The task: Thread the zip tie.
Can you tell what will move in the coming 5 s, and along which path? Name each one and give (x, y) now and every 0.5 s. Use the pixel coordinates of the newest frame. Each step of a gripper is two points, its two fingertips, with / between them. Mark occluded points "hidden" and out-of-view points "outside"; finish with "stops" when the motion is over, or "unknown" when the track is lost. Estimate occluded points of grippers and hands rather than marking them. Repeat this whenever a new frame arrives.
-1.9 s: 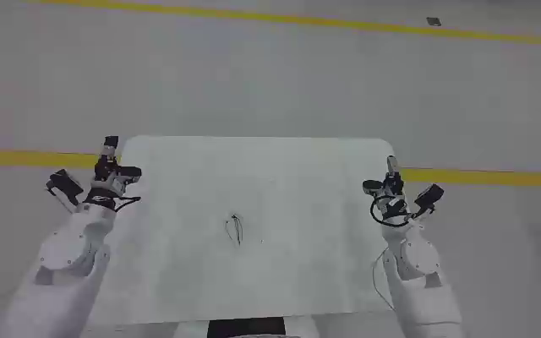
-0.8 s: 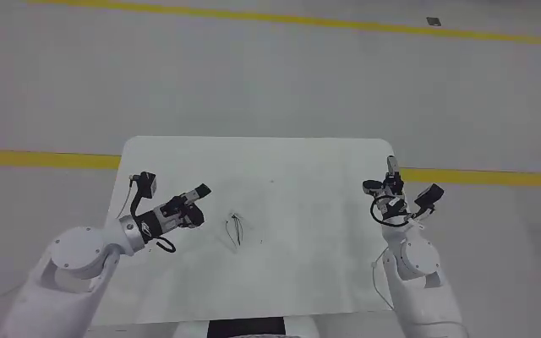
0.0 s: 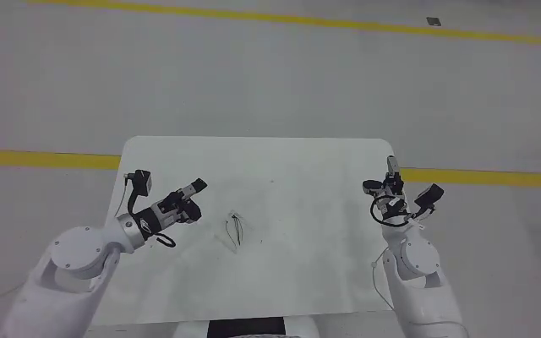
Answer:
left gripper: (204, 182)/(199, 214) (216, 185)/(200, 215) (216, 184)/(200, 215) (216, 184)/(200, 215) (223, 188)/(203, 216) (241, 207)/(214, 224) (248, 225)/(222, 231) (253, 237)/(228, 237) stops

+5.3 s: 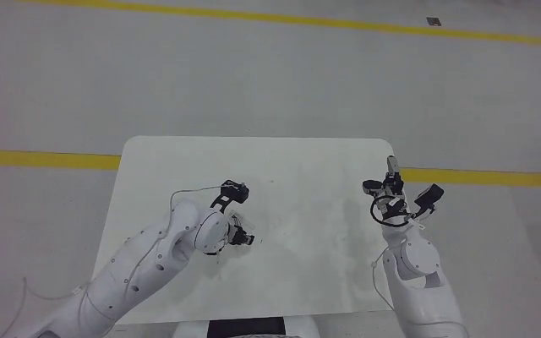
black zip tie: (238, 230) (238, 230) (238, 230) (237, 230) (233, 230) (228, 231) (226, 232) (226, 232) (226, 232) (226, 232) hidden
black zip tie: (237, 230) (237, 230) (237, 230) (236, 230) (232, 230) (227, 231) (224, 232) (224, 232) (224, 232) (224, 232) hidden
left gripper: (253, 241)/(227, 237) (240, 236)/(228, 235) (239, 233)/(230, 233) stops

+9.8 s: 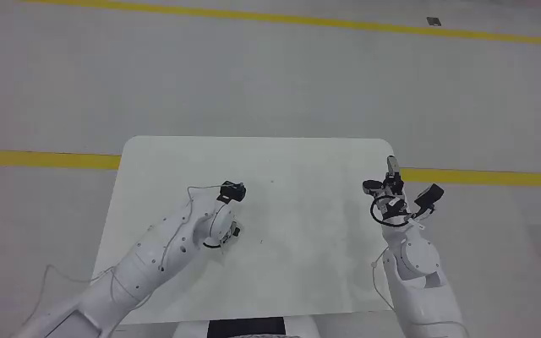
black zip tie: (227, 232) (227, 232) (228, 232) (226, 232) (223, 232) (219, 232) (217, 234) (215, 236) (210, 231) (202, 221) (198, 215)
left gripper: (238, 232)/(228, 232) (238, 232)/(228, 232) (238, 232)/(229, 232) (234, 233)/(228, 232) (230, 233)/(225, 233) (224, 233)/(220, 232) (219, 234)/(217, 234) (216, 235)/(215, 235) (211, 230)/(209, 230) (203, 219)/(202, 221) (199, 213)/(197, 215)
right gripper: (391, 157)/(365, 186) (391, 157)/(365, 186) (391, 157)/(365, 186) (391, 157)/(365, 186) (391, 157)/(365, 186) (391, 157)/(365, 186) (391, 157)/(365, 186) (391, 157)/(365, 186) (385, 154)/(362, 183) (377, 150)/(357, 178) (346, 146)/(335, 173)

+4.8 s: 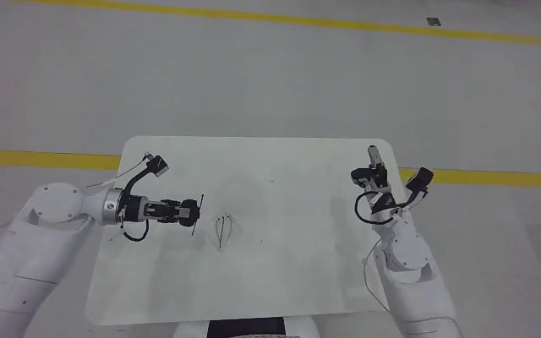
right gripper: (372, 147)/(353, 175) (307, 145)/(307, 171) (281, 143)/(288, 169) (255, 153)/(261, 176) (232, 158)/(239, 179) (228, 159)/(235, 180) (221, 160)/(225, 183) (212, 164)/(216, 187) (206, 173)/(210, 192) (201, 183)/(204, 197) (199, 189)/(202, 199)

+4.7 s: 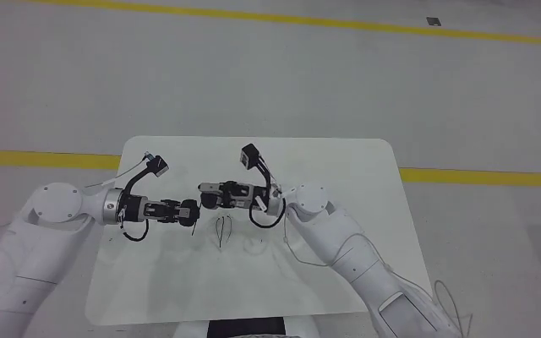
black zip tie: (198, 215) (198, 215) (198, 215) (201, 209) (215, 186) (214, 180) (213, 174) (211, 173) (210, 175) stops
left gripper: (199, 213)/(197, 215) (199, 213)/(197, 215) (199, 213)/(197, 215) (198, 213)/(196, 215) (199, 210)/(194, 213) (205, 198)/(201, 205) (211, 186)/(208, 197) (212, 177)/(212, 193) (210, 171)/(214, 189) (209, 167)/(216, 187) (211, 167)/(216, 184)
right gripper: (199, 187)/(202, 199) (200, 190)/(202, 199) (200, 193)/(201, 199) (205, 191)/(205, 194) (221, 172)/(221, 176) (224, 166)/(223, 171) (227, 160)/(225, 165) (228, 160)/(225, 165) (226, 162)/(223, 168) stops

